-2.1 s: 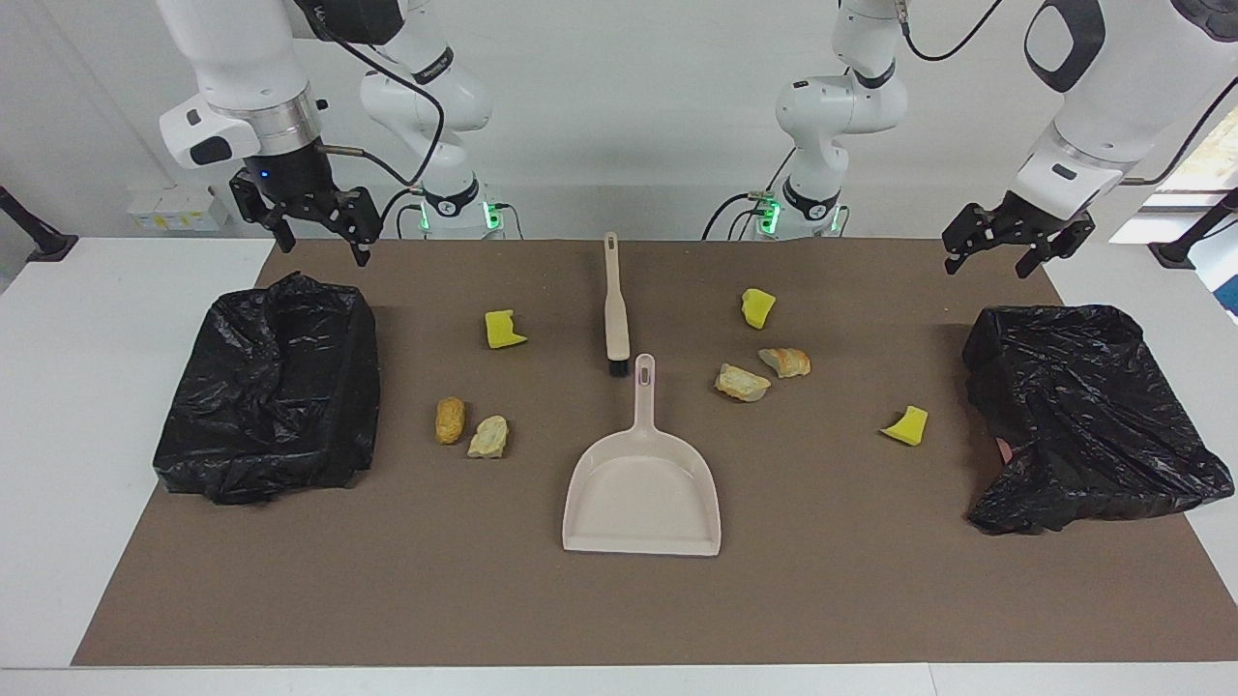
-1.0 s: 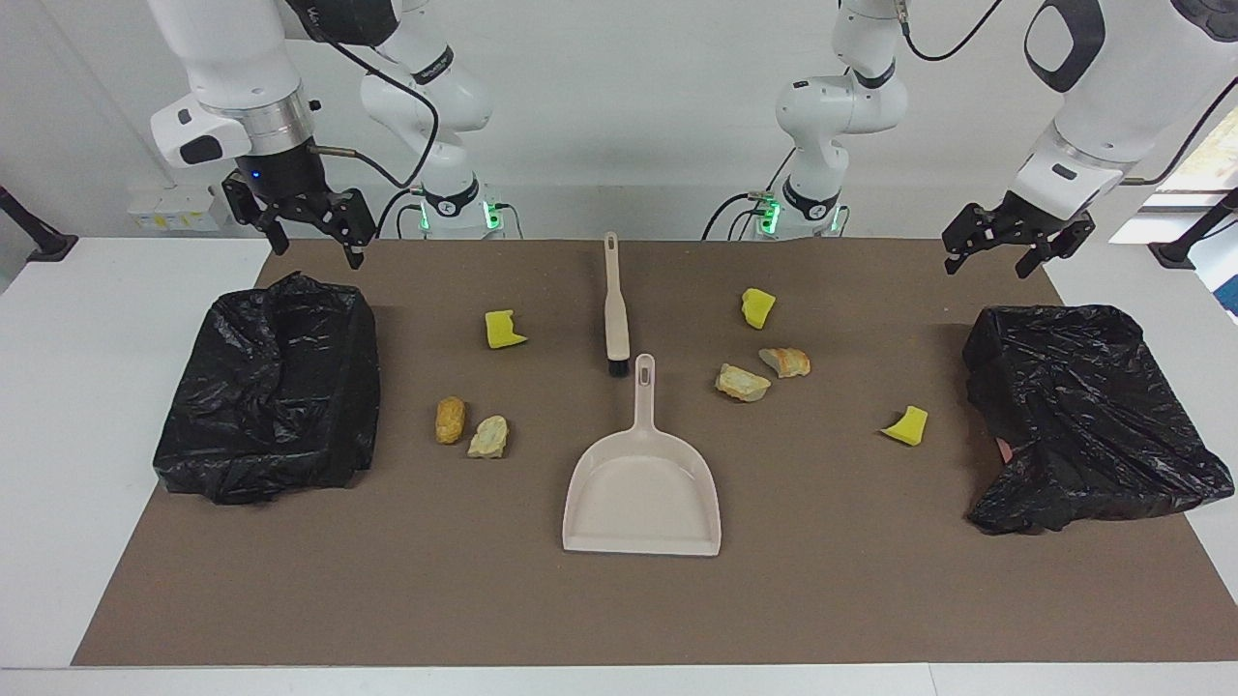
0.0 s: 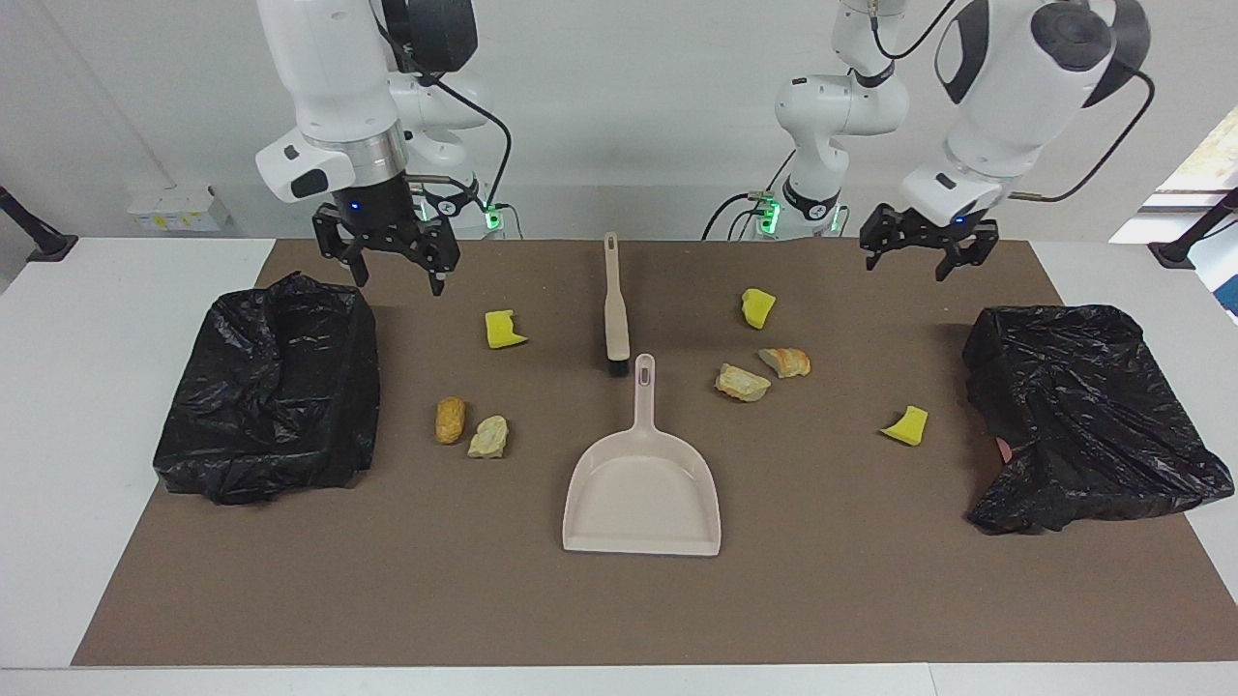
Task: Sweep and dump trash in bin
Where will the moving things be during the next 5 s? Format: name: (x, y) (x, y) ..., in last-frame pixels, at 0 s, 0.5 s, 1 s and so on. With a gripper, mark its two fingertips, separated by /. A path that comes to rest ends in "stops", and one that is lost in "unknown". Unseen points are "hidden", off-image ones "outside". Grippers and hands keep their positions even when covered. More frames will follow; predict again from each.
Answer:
beige dustpan: (642, 481) (642, 481) (642, 481) (642, 481) (642, 481) (641, 481) (634, 477) (627, 463) (630, 431) (637, 412) (646, 402)
beige hand brush: (615, 311) (615, 311) (615, 311) hidden hidden hidden hidden (735, 329) (827, 357) (885, 376) (925, 394)
robot's left gripper: (800, 271)/(860, 280) (706, 285)/(757, 292) (632, 273)/(679, 278) (600, 260)/(644, 266) (603, 274)/(628, 276) (624, 274)/(637, 273) (668, 275)/(681, 274) (716, 280)/(729, 279) (801, 311)/(815, 307) (884, 329)/(898, 325) (880, 346)/(893, 342)
robot's right gripper: (447, 312)/(513, 320) (573, 356)/(632, 362) (614, 392)/(670, 395) (619, 400)/(674, 404) (613, 398)/(666, 401) (627, 399)/(648, 400) (625, 399)/(643, 397) (554, 387)/(571, 377) (544, 389)/(554, 373) (559, 385)/(563, 368) (570, 393)/(571, 377)

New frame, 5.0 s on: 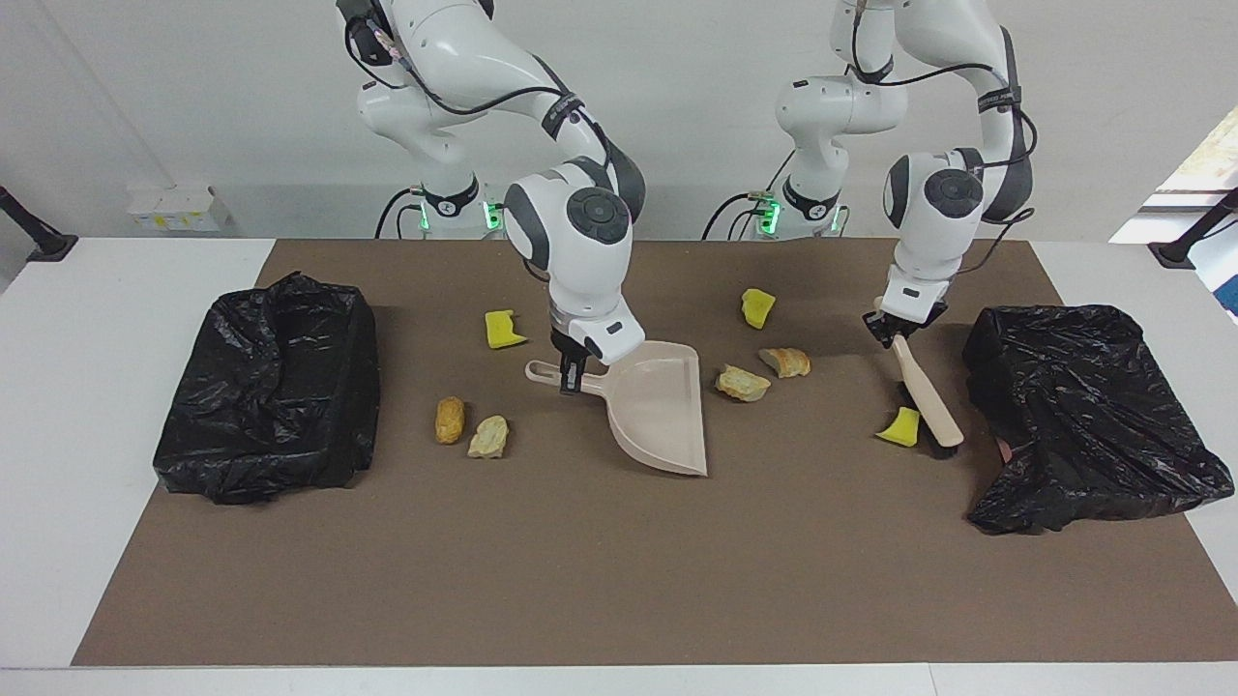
beige hand brush: (927, 394) (839, 394) (750, 382) (687, 367) (728, 334) (764, 286) (751, 277) (753, 318) (739, 363) (695, 382) (697, 390)
yellow sponge piece: (900, 427) (828, 431) (739, 426) (675, 421) (670, 418) (673, 416) (673, 416) (673, 416) (661, 421) (638, 424) (624, 415)
yellow sponge piece: (756, 305) (756, 305) hidden (756, 305) (756, 305) (756, 305) (754, 306) (744, 338) (706, 379) (662, 392) (654, 398)
pale bread chunk: (741, 383) (737, 383) (707, 379) (647, 369) stops
golden crusted bread piece: (783, 362) (783, 361) (783, 360) (783, 360) (783, 360) (783, 360) (783, 360) (777, 379) (732, 412) (670, 430) (653, 435)
robot's left gripper: (881, 346)/(894, 342) (799, 341)/(812, 338) (718, 335)/(731, 334) (667, 318)/(680, 318) (708, 292)/(718, 285) (716, 275)/(721, 264) (692, 263)/(696, 253) (720, 302)/(728, 295) (719, 328)/(730, 323) (666, 327)/(679, 328) (692, 336)/(706, 336)

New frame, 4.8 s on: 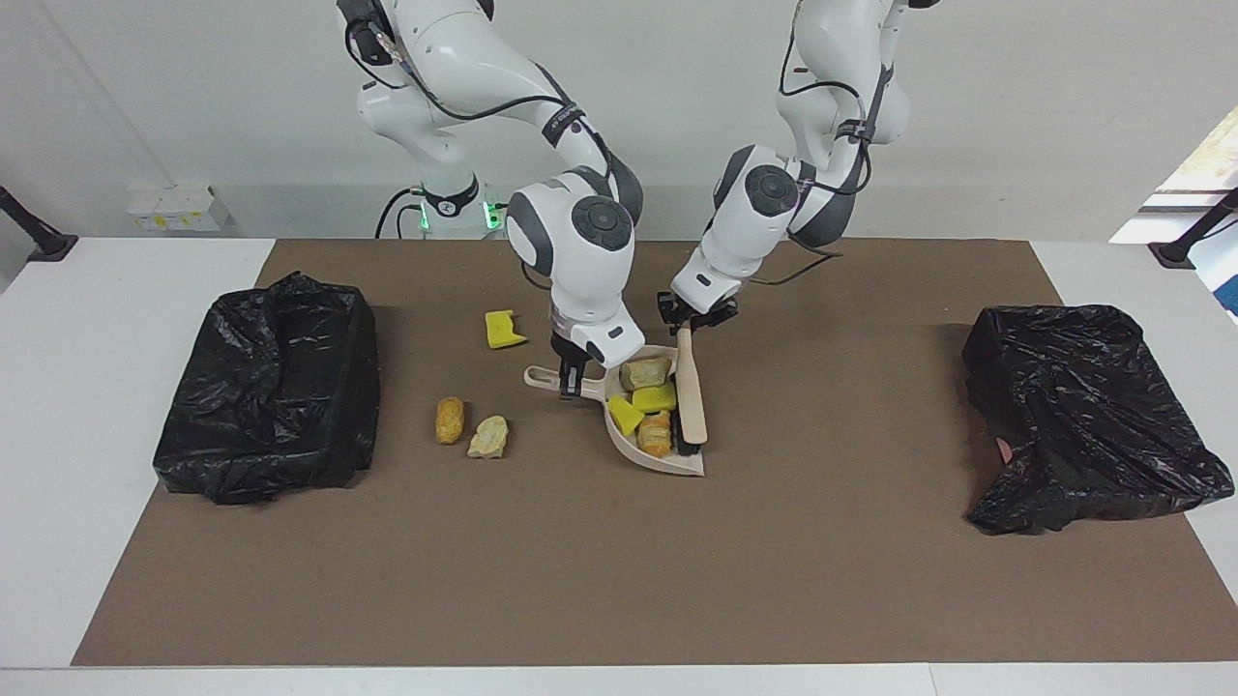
beige dustpan: (646, 406) (642, 412) (552, 423) (392, 393) (267, 366) (211, 351) (186, 345) (193, 334) (169, 331) (214, 347) (269, 370)
beige hand brush: (689, 389) (717, 394) (706, 344) (687, 330) (676, 324) stops
yellow sponge piece: (625, 414) (623, 419) (531, 435) (367, 405) (239, 378) (191, 361) (181, 360) (238, 360) (240, 363) hidden hidden
yellow sponge piece: (654, 396) (656, 402) (573, 413) (414, 382) (289, 356) (241, 348) (233, 352) (280, 359) (283, 363) hidden hidden
pale bread chunk: (644, 371) (644, 377) (565, 383) (413, 353) (293, 328) (245, 317) (233, 319) (285, 317) (287, 317) hidden hidden
golden crusted bread piece: (654, 433) (652, 439) (567, 454) (403, 421) (274, 394) (224, 385) (214, 388) (287, 411) (299, 422) (300, 423) hidden
robot's left gripper: (674, 333)/(687, 334) (725, 331)/(738, 331) (690, 295)/(703, 294) (652, 271)/(664, 270) (665, 289)/(692, 285) (717, 319)/(760, 304) (803, 323)/(853, 312) (891, 300)/(947, 298) (923, 284)/(988, 285) (933, 280)/(997, 281) (940, 263)/(1006, 268)
robot's right gripper: (566, 397)/(567, 381) (552, 408)/(555, 392) (467, 416)/(472, 398) (270, 400)/(279, 382) (148, 356)/(158, 339) (91, 335)/(99, 317) (64, 316)/(74, 297) (84, 298)/(91, 278) (56, 285)/(62, 264) (100, 282)/(110, 263) (242, 323)/(258, 309)

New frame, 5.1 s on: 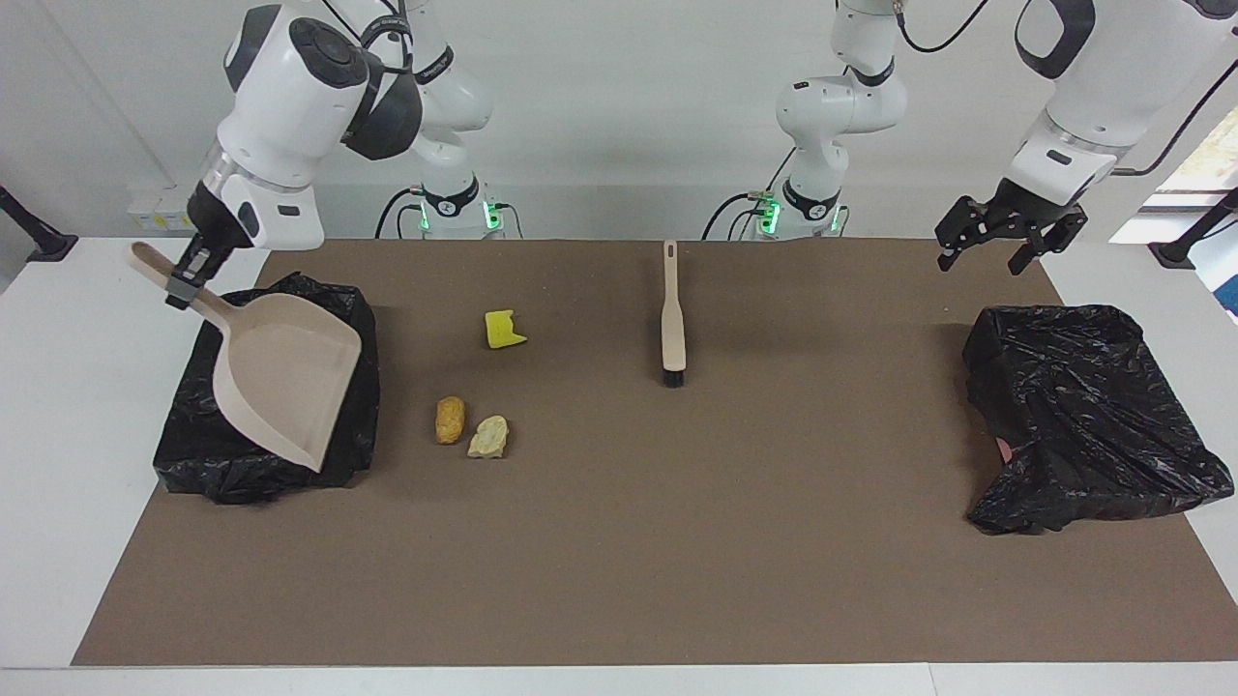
beige dustpan: (277, 373) (502, 473) (609, 491) (646, 488) (689, 491) stops
robot's right gripper: (257, 331)/(274, 317) (444, 378)/(464, 370) (577, 388)/(598, 387) (650, 400)/(670, 400) (674, 401)/(694, 401) (671, 413)/(698, 414) (659, 404)/(718, 404) (663, 350)/(724, 348) (646, 277)/(700, 278) (635, 248)/(683, 249) (649, 267)/(691, 267)

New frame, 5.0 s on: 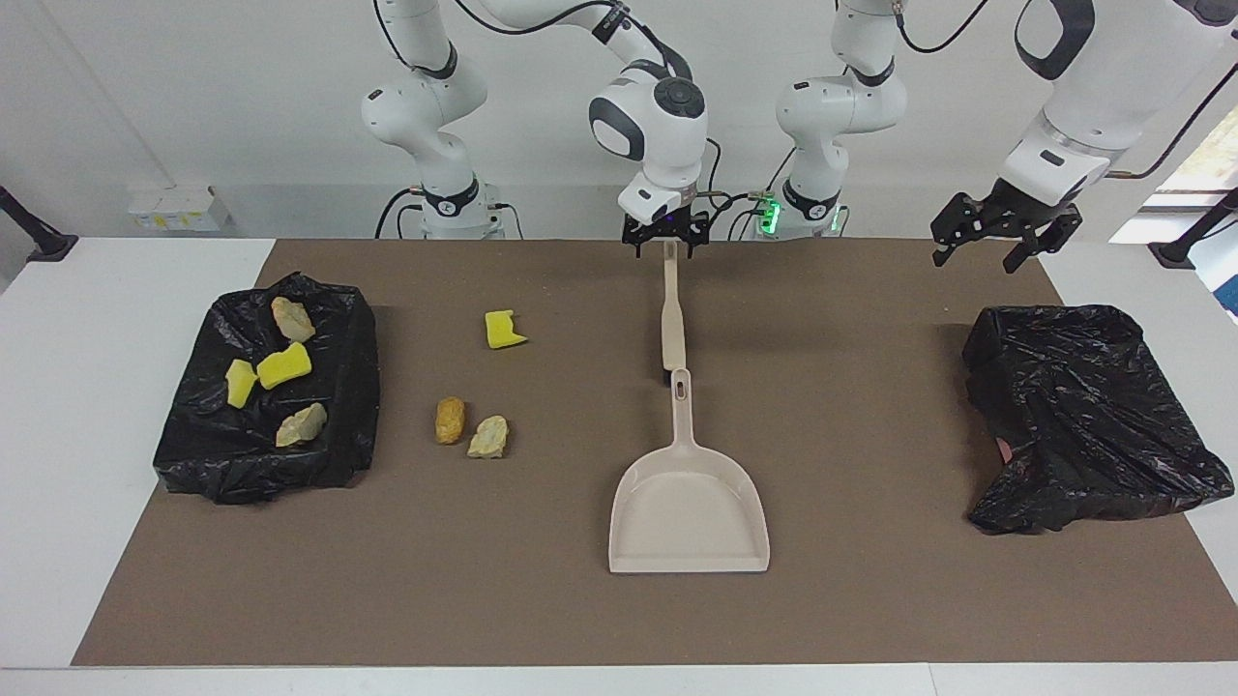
beige dustpan: (689, 501) (689, 501) (689, 501) (689, 501) (689, 501) (689, 501) (689, 501) (685, 493) (683, 463) (668, 423) (629, 383)
beige hand brush: (671, 319) (671, 319) (626, 298) (544, 294) (501, 274) (514, 285) (516, 306) (526, 346) (469, 360) (431, 382) (467, 395)
yellow sponge piece: (503, 329) (503, 329) (503, 329) (503, 329) (503, 329) (505, 332) (507, 350) (538, 404) stops
robot's left gripper: (940, 261)/(1006, 266) (922, 259)/(988, 266) (820, 314)/(884, 325) (729, 399)/(788, 407) (683, 410)/(738, 415) (651, 412)/(702, 417) (667, 417)/(699, 419) (683, 409)/(701, 412) (735, 379)/(750, 389) (730, 364)/(739, 379) (696, 341)/(702, 355)
robot's right gripper: (649, 267)/(691, 267) (666, 270)/(679, 270) (634, 243)/(648, 244) (564, 241)/(575, 247) (552, 230)/(560, 239) (564, 242)/(572, 251) (563, 278)/(573, 286) (571, 284)/(582, 291) (485, 298)/(498, 303) (435, 315)/(450, 316) (468, 336)/(482, 336)

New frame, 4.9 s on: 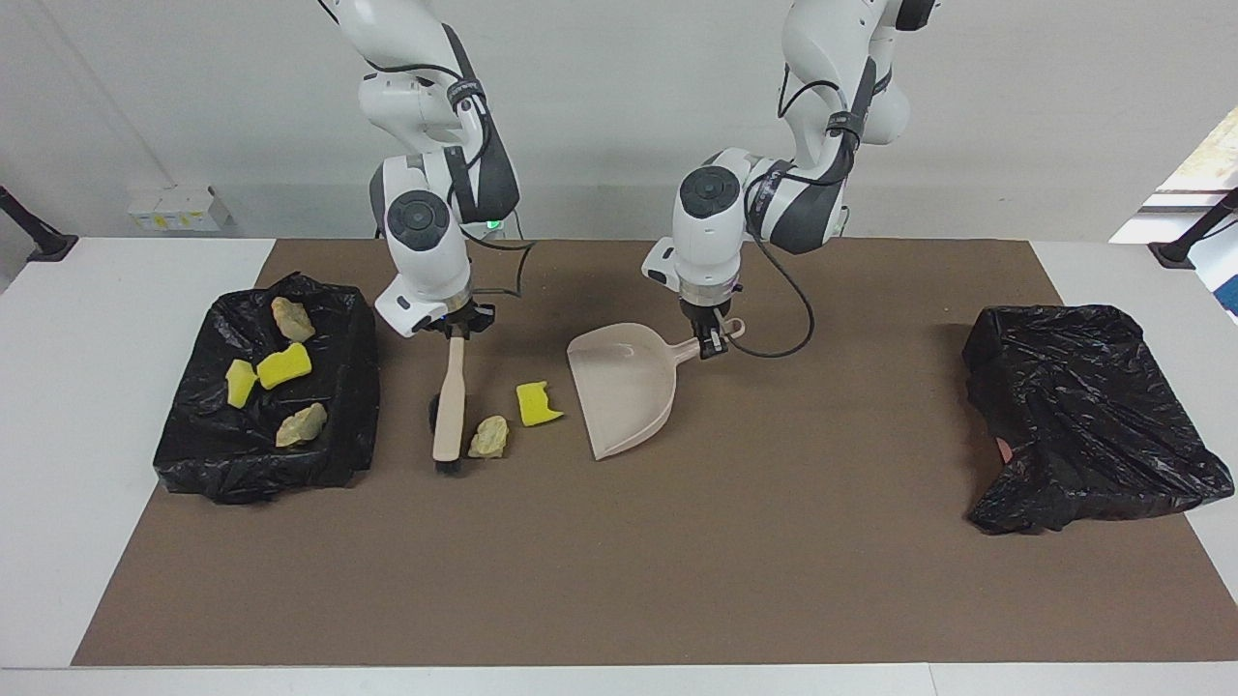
beige dustpan: (631, 383) (621, 383) (617, 385) (617, 385) (618, 385) (622, 382) (633, 388) (664, 413) (750, 433) (854, 423) (917, 403)
beige hand brush: (451, 398) (552, 379) (555, 362) (480, 383) (457, 389) (538, 362) (573, 351) (575, 338) (621, 294) (648, 274) (648, 280)
yellow sponge piece: (538, 404) (589, 377) (599, 369) (600, 369) (601, 369) (618, 364) (629, 369) (662, 390) (744, 407) (840, 392) (901, 374)
orange-brown nugget: hidden (491, 406) (487, 406) (493, 405) (494, 404) (571, 390) (611, 392) (639, 415) (725, 435) (825, 422) (889, 401)
cream bread lump: (487, 437) (577, 408) (590, 402) (591, 402) (593, 402) (625, 398) (642, 410) (666, 434) (758, 456) (865, 447) (933, 430)
robot's left gripper: (699, 342)/(705, 356) (690, 341)/(696, 355) (687, 349)/(694, 361) (687, 347)/(694, 360) (689, 344)/(695, 356) (691, 341)/(698, 354) (710, 358)/(717, 371) (776, 384)/(786, 398) (850, 378)/(863, 393) (954, 369)/(969, 385) (1026, 340)/(1039, 356)
robot's right gripper: (455, 335)/(470, 336) (539, 317)/(553, 315) (539, 292)/(554, 290) (464, 315)/(479, 316) (462, 318)/(476, 317) (555, 286)/(568, 282) (555, 281)/(569, 279) (580, 263)/(594, 262) (624, 223)/(637, 222) (635, 224)/(647, 223) (635, 229)/(647, 228)

